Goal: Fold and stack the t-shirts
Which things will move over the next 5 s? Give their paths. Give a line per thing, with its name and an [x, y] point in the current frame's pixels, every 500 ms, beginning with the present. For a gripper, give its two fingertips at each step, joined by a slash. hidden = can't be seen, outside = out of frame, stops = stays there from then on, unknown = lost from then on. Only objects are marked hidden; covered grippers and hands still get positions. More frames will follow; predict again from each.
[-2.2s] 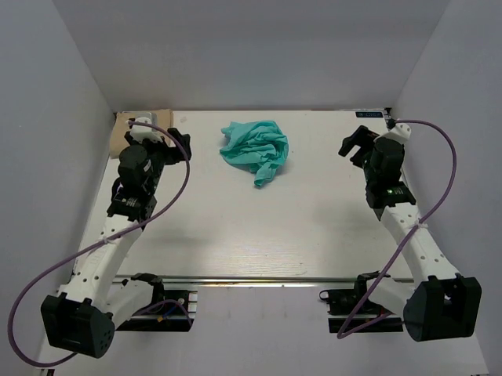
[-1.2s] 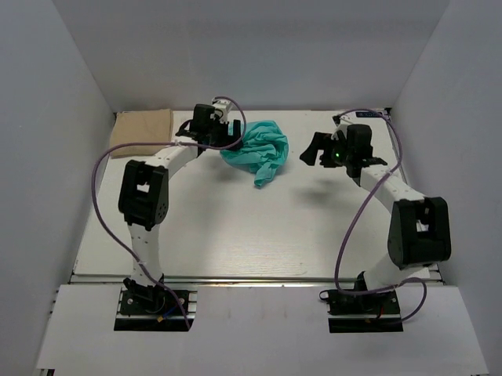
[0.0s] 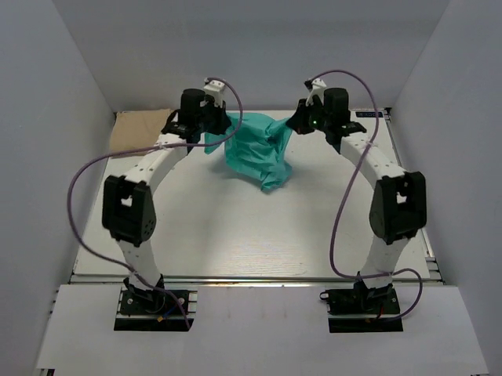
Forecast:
teal t-shirt: [254, 146] [259, 115] [263, 131] [264, 158] [264, 173] [264, 173] [264, 173] [264, 173] [265, 172] [266, 171] [274, 158]
robot's left gripper: [231, 123]/[231, 123] [208, 82]/[208, 82] [199, 94]/[199, 94] [218, 142]/[232, 145] [221, 155]/[240, 158] [252, 203]/[269, 214] [249, 219]/[262, 229] [258, 216]/[258, 216] [250, 173]/[250, 173] [234, 150]/[234, 150] [208, 119]/[208, 119]
robot's right gripper: [287, 123]/[287, 123] [323, 84]/[323, 84] [343, 83]/[343, 83] [302, 132]/[305, 132] [291, 146]/[312, 144] [317, 167]/[340, 171] [323, 171]/[346, 177] [322, 175]/[344, 181] [319, 186]/[340, 192] [321, 186]/[323, 186] [354, 138]/[354, 138]

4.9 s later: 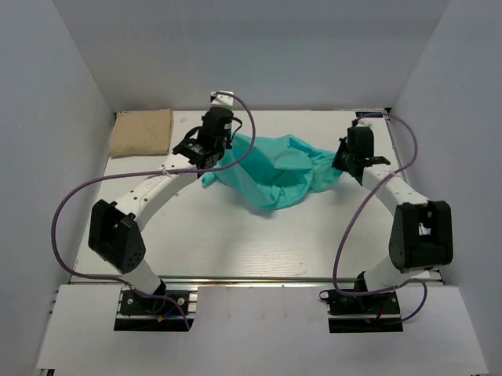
teal t-shirt: [270, 168] [288, 124] [301, 112] [304, 142] [293, 197] [293, 197] [293, 197] [293, 197] [292, 197] [288, 192] [281, 179]
robot's left gripper: [219, 133]/[219, 133] [168, 88]/[168, 88] [128, 81]/[128, 81] [146, 88]/[146, 88] [187, 159]/[208, 160] [219, 153]/[241, 159] [279, 183]/[292, 199] [274, 191]/[281, 200] [279, 185]/[279, 185] [273, 136]/[273, 136] [248, 108]/[248, 108]
robot's right gripper: [337, 162]/[337, 162] [410, 98]/[410, 98] [482, 61]/[482, 61] [466, 62]/[466, 62] [337, 145]/[353, 147] [337, 140]/[359, 146] [336, 175]/[358, 184] [338, 175]/[360, 184] [337, 187]/[359, 196] [334, 203]/[347, 210] [334, 198]/[334, 198]

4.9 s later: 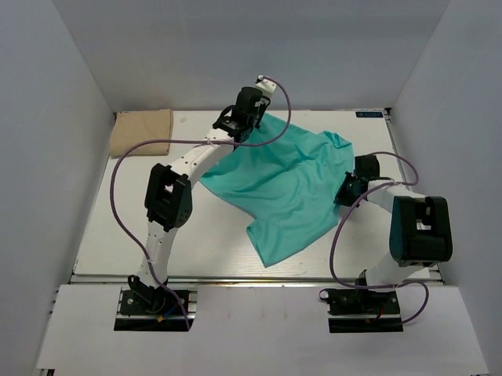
teal t-shirt: [282, 182] [279, 165] [287, 157] [287, 157] [287, 157] [287, 157] [287, 157] [285, 159] stops
robot's left gripper: [253, 112]/[253, 112] [224, 104]/[226, 105] [193, 103]/[214, 105] [191, 132]/[214, 132] [197, 168]/[217, 167] [205, 171]/[218, 171] [211, 173]/[211, 173] [212, 155]/[212, 155] [211, 162]/[212, 162] [212, 176]/[220, 176] [208, 179]/[218, 179]
robot's right gripper: [336, 201]/[336, 201] [343, 159]/[343, 159] [351, 140]/[369, 144] [341, 150]/[363, 157] [333, 179]/[354, 187] [333, 178]/[353, 187] [333, 179]/[353, 187] [322, 197]/[342, 203] [314, 218]/[335, 222] [324, 224]/[324, 224] [325, 218]/[325, 218]

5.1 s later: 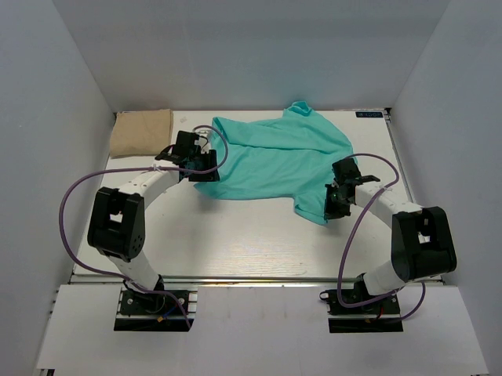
teal t-shirt: [284, 162] [284, 162] [282, 161] [275, 139] [291, 111] [293, 136] [281, 165] [268, 194] [267, 185] [266, 186] [266, 192]
robot's left gripper: [207, 179]/[220, 179] [207, 183]/[217, 183] [206, 180]/[206, 180] [194, 110]/[194, 110] [158, 61]/[158, 61] [111, 68]/[111, 68] [148, 69]/[148, 69] [197, 127]/[197, 127] [200, 125]/[200, 125] [196, 136]/[196, 136] [192, 149]/[192, 148]
robot's right gripper: [326, 217]/[326, 217] [327, 217]/[327, 217] [328, 213]/[328, 213] [361, 139]/[361, 139] [436, 54]/[436, 54] [491, 68]/[491, 68] [427, 57]/[427, 57] [332, 125]/[332, 125] [323, 124]/[323, 124] [325, 133]/[325, 133] [322, 176]/[324, 177]

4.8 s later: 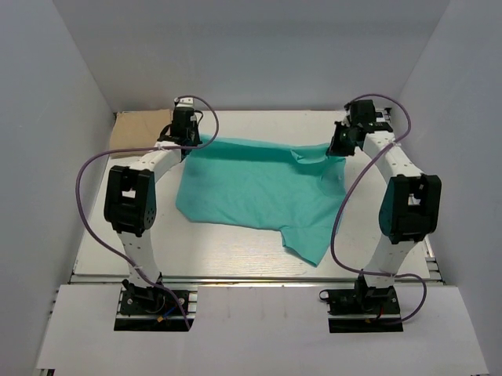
teal t-shirt: [266, 191] [267, 193] [266, 192] [266, 182] [267, 173] [267, 173] [267, 173] [267, 173] [266, 172] [263, 168] [263, 168]
robot's left gripper: [192, 138]/[192, 138] [174, 164]/[196, 160] [194, 134]/[215, 130] [200, 144]/[220, 140] [194, 142]/[215, 138] [169, 173]/[191, 162] [183, 199]/[195, 193] [190, 196]/[190, 196] [192, 193]/[192, 193] [196, 169]/[196, 169] [179, 199]/[201, 190]
robot's right gripper: [328, 154]/[328, 154] [318, 183]/[338, 190] [310, 156]/[330, 162] [310, 144]/[329, 150] [313, 141]/[333, 142] [305, 175]/[328, 172] [299, 216]/[322, 212] [296, 234]/[318, 228] [306, 227]/[306, 227] [309, 190]/[309, 190] [309, 188]/[309, 188]

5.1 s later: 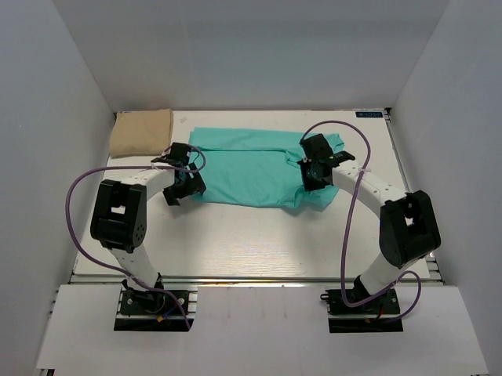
teal t-shirt: [263, 168] [263, 168] [264, 167] [265, 161] [265, 156] [265, 154] [264, 151] [264, 151] [264, 151] [262, 152] [254, 162]
robot's left gripper: [179, 203]/[200, 193] [192, 194]/[192, 194] [194, 182]/[194, 182] [201, 153]/[201, 153] [205, 139]/[205, 139] [205, 139]/[205, 139] [194, 137]/[214, 129] [199, 138]/[219, 130] [213, 148]/[232, 143] [210, 153]/[230, 148] [208, 183]/[229, 178]
robot's right gripper: [308, 189]/[308, 189] [308, 193]/[308, 193] [311, 182]/[311, 182] [318, 161]/[318, 161] [323, 141]/[323, 141] [318, 131]/[318, 131] [302, 130]/[320, 118] [295, 125]/[315, 121] [285, 143]/[302, 144] [266, 123]/[281, 124] [270, 139]/[288, 140]

